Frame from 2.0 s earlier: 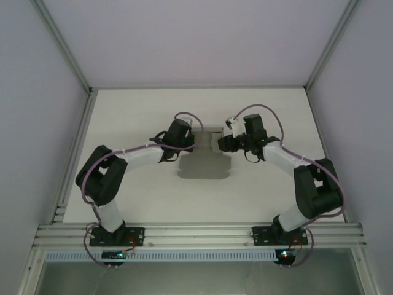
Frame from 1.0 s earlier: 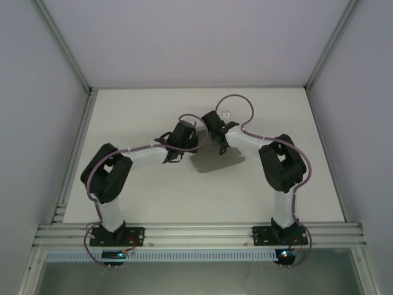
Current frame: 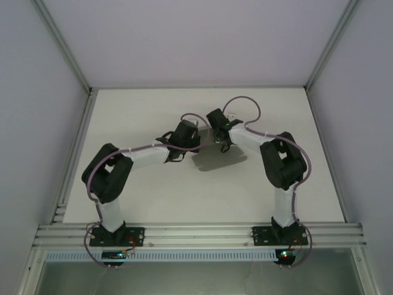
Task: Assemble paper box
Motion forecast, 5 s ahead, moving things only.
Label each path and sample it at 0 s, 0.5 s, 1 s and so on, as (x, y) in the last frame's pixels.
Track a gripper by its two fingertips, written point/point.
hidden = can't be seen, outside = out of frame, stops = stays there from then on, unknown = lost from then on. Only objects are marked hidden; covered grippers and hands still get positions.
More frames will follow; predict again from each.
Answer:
grey-brown paper box: (216, 148) (218, 147) (217, 147) (215, 147) (213, 148) (207, 152) (194, 162) (191, 164) (196, 162) stops
robot's left gripper: (195, 138)/(196, 138) (197, 138)/(197, 138) (195, 138)/(196, 138) (195, 138)/(196, 139) (194, 138)/(195, 138) (192, 141)/(193, 141) (196, 137)/(196, 138) (202, 149)/(202, 150) (205, 151)/(204, 152) (205, 143)/(205, 151) (211, 126)/(213, 148)
robot's right gripper: (228, 134)/(229, 134) (230, 133)/(231, 133) (227, 132)/(228, 132) (227, 133)/(235, 132) (225, 132)/(239, 132) (222, 129)/(241, 128) (253, 125)/(275, 130) (261, 138)/(282, 146) (261, 141)/(281, 149) (261, 141)/(280, 149) (257, 139)/(276, 145)

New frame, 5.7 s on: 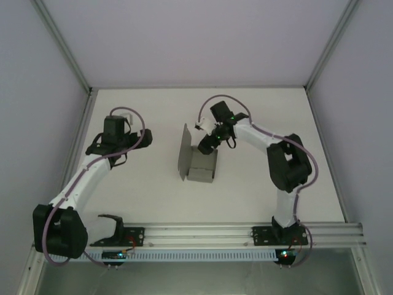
grey-brown paper box: (198, 160) (199, 154) (209, 135) (221, 138) (219, 140) (220, 140) (225, 139) (225, 137) (219, 136) stops
robot's left gripper: (126, 136)/(147, 133) (127, 138)/(148, 134) (132, 136)/(152, 131) (185, 144)/(192, 142) (200, 139)/(205, 139) (200, 139)/(205, 139) (203, 137)/(208, 137) (201, 140)/(209, 141) (189, 143)/(205, 145) (191, 144)/(199, 144) (199, 147)/(204, 147)
robot's right gripper: (200, 147)/(209, 135) (202, 145)/(204, 142) (231, 145)/(232, 145) (234, 150)/(235, 150) (231, 148)/(231, 148) (231, 150)/(232, 150) (234, 151)/(234, 151) (235, 153)/(236, 153) (230, 150)/(231, 151) stops

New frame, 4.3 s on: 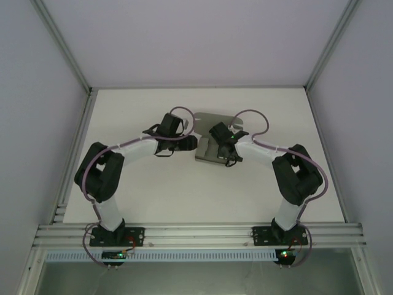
robot's left gripper: (186, 143)/(197, 143) (195, 147)/(202, 147) (202, 145)/(202, 145) (199, 143)/(199, 144) (197, 143)/(198, 143) (195, 141)/(206, 143) (182, 139)/(202, 143) (163, 125)/(182, 131) (183, 114)/(193, 127) (195, 124)/(200, 133) (194, 124)/(194, 124)
robot's right gripper: (230, 152)/(230, 152) (229, 152)/(230, 153) (230, 152)/(230, 152) (229, 150)/(230, 150) (227, 149)/(228, 149) (229, 153)/(230, 153) (223, 151)/(231, 151) (218, 138)/(238, 133) (224, 126)/(237, 113) (226, 127)/(231, 119) (230, 125)/(230, 125)

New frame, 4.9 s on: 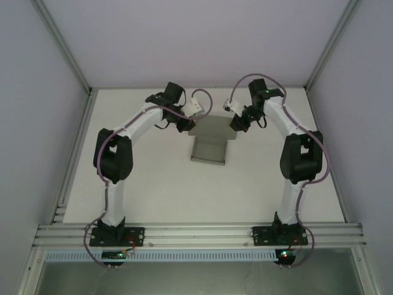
grey-brown paper box: (211, 139) (213, 132) (212, 131) (210, 135) (208, 141) (209, 141) (207, 140) (207, 140) (208, 141) (209, 143) (204, 143)
robot's left gripper: (194, 124)/(194, 125) (196, 119)/(196, 119) (198, 118)/(198, 118) (197, 124)/(197, 124) (195, 135)/(196, 135) (181, 144)/(201, 146) (178, 112)/(196, 110) (192, 131)/(201, 128) (194, 137)/(201, 135) (196, 139)/(201, 138) (191, 141)/(193, 139)
robot's right gripper: (230, 125)/(230, 124) (231, 117)/(231, 117) (228, 117)/(228, 117) (227, 122)/(227, 123) (226, 134)/(227, 134) (225, 135)/(225, 135) (224, 135)/(224, 135) (223, 135)/(223, 135) (220, 151)/(231, 149) (222, 146)/(243, 146) (215, 135)/(231, 141)

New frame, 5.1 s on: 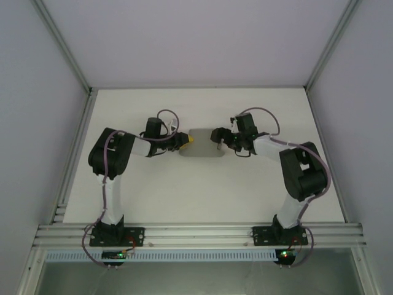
grey-brown paper box: (203, 143) (201, 140) (217, 144) (222, 146) (218, 145) (212, 141) (201, 151) (199, 159) stops
robot's left gripper: (191, 141)/(193, 139) (189, 140)/(193, 137) (192, 117)/(205, 135) (207, 142)/(209, 166) (203, 139)/(206, 151) (197, 140)/(199, 148) (191, 149)/(192, 155) (189, 156)/(190, 162) (190, 155)/(191, 161) stops
robot's right gripper: (212, 135)/(226, 140) (210, 129)/(215, 133) (228, 133)/(232, 139) (232, 137)/(235, 145) (225, 136)/(228, 145) (232, 121)/(240, 139) (220, 135)/(235, 125) (215, 143)/(221, 134) (217, 143)/(218, 141) (216, 142)/(216, 142) (215, 141)/(215, 141)

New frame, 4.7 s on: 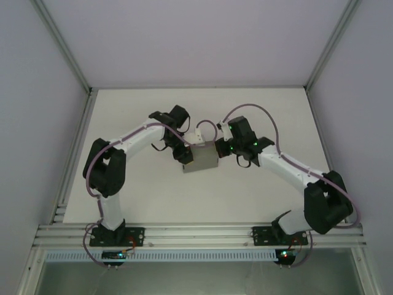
robot's left gripper: (190, 154)/(192, 160) (190, 154)/(192, 159) (192, 153)/(193, 159) (193, 153)/(194, 159) (194, 153)/(195, 159) (194, 152)/(195, 159) (195, 141)/(200, 159) (181, 142)/(189, 152) (184, 142)/(184, 143) stops

